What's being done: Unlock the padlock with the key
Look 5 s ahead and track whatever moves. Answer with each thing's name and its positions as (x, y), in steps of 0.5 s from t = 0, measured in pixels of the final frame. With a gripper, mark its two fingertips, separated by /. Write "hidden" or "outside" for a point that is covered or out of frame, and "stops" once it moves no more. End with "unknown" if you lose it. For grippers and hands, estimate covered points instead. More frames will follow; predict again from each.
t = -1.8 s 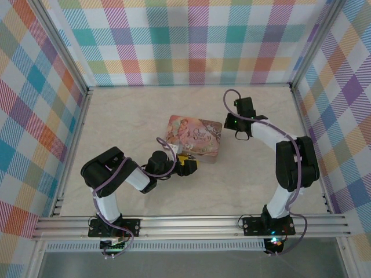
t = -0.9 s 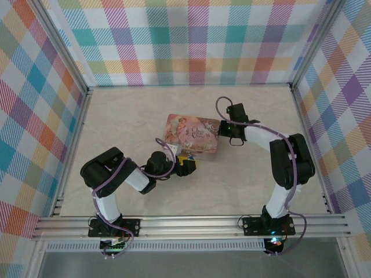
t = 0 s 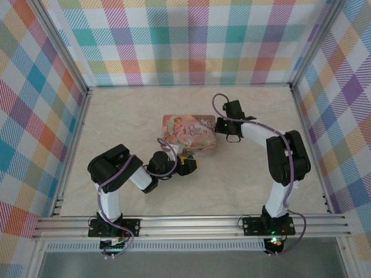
robot's left gripper: (191, 159)/(198, 161) (188, 159)/(194, 160) (190, 157)/(194, 158) (191, 157)/(196, 158) (189, 157)/(191, 157) (190, 156)/(194, 157) (191, 155)/(195, 156) (189, 155)/(190, 155) (188, 156)/(190, 156) (189, 154)/(190, 154) (190, 153)/(191, 153)
robot's right gripper: (219, 127)/(219, 127) (218, 127)/(219, 127) (218, 127)/(218, 127) (217, 127)/(218, 127) (217, 127)/(217, 127) (216, 127)/(217, 127) (216, 126)/(216, 126) (215, 126)/(216, 126) (215, 127)/(215, 127) (211, 123)/(211, 123) (223, 128)/(223, 128)

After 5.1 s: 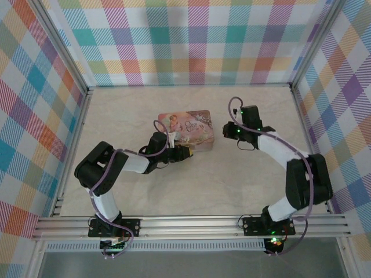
small blue padlock: (191, 152) (191, 152) (192, 150) (193, 149) (194, 148) (195, 148) (196, 148) (196, 148) (196, 148) (196, 146) (195, 144)
small silver key: (192, 157) (193, 156) (194, 154) (195, 153) (196, 152) (197, 152) (198, 152) (198, 152) (198, 152) (197, 150) (197, 148)
robot's left gripper: (190, 153)/(192, 153) (190, 152)/(191, 152) (191, 150)/(193, 149) (192, 148)/(194, 147) (193, 147)/(195, 146) (194, 147)/(196, 146) (194, 146)/(196, 145) (195, 146)/(196, 145) (195, 146)/(196, 145) (194, 144)/(195, 143) (194, 142)/(195, 141)
robot's right gripper: (224, 130)/(225, 130) (221, 137)/(222, 137) (218, 144)/(219, 144) (211, 152)/(211, 152) (204, 154)/(204, 154) (202, 155)/(202, 155) (201, 154)/(201, 154) (199, 153)/(199, 153) (199, 152)/(199, 153) (198, 150)/(198, 150) (199, 148)/(199, 148)

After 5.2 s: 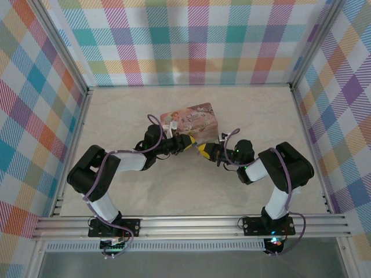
pink tin box: (190, 126) (190, 126) (189, 125) (188, 124) (188, 126) (190, 129) (192, 133) stops
small blue padlock: (195, 144) (195, 144) (194, 143) (193, 141) (193, 143) (194, 148) (194, 153) (194, 153) hidden hidden hidden
small silver key: (197, 148) (197, 147) (196, 146) (195, 145) (195, 147) (195, 152) (196, 157) (195, 157) hidden hidden hidden
robot's left gripper: (194, 142)/(195, 141) (194, 142)/(195, 141) (194, 141)/(195, 140) (193, 139)/(194, 138) (193, 141)/(193, 140) (195, 149)/(196, 148) (194, 151)/(195, 150) stops
robot's right gripper: (200, 147)/(200, 147) (200, 146)/(200, 146) (197, 145)/(197, 145) (196, 142)/(196, 142) (196, 144)/(196, 144) (207, 149)/(208, 153) (209, 158)/(213, 159) (197, 161)/(205, 159) (192, 159)/(199, 156) (193, 159)/(199, 156) (195, 157)/(195, 157)

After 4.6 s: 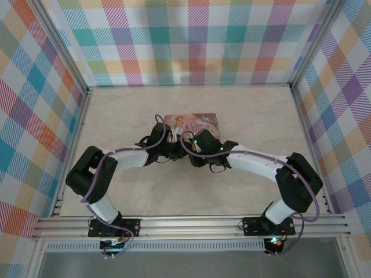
robot's left gripper: (194, 151)/(195, 151) (193, 152)/(195, 151) (187, 159)/(192, 155) (174, 154)/(181, 151) (156, 146)/(168, 141) (160, 138)/(171, 133) (162, 137)/(174, 131) (164, 137)/(175, 131) (164, 136)/(175, 131) (166, 137)/(176, 130) (161, 136)/(171, 130)
robot's right gripper: (193, 159)/(198, 156) (195, 158)/(195, 157) (193, 165)/(193, 165) (191, 166)/(191, 166) (192, 166)/(192, 166) (193, 165)/(193, 165) (195, 165)/(195, 165) (195, 164)/(195, 163) (194, 162)/(194, 161) (189, 160)/(189, 159) (193, 156)/(194, 155)

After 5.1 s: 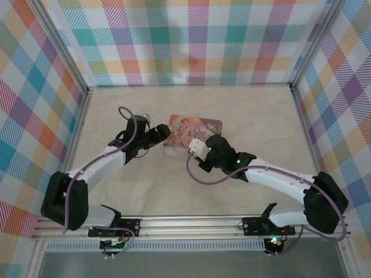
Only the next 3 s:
robot's left gripper: (157, 138)/(168, 131) (150, 145)/(162, 138) (147, 146)/(160, 139) (147, 146)/(160, 139) (146, 146)/(160, 139) (127, 135)/(146, 127) (108, 141)/(128, 136)
robot's right gripper: (196, 154)/(196, 154) (227, 141)/(227, 141) (248, 139)/(248, 139) (246, 138)/(246, 138) (243, 135)/(251, 138) (251, 123)/(270, 130) (255, 135)/(275, 139)

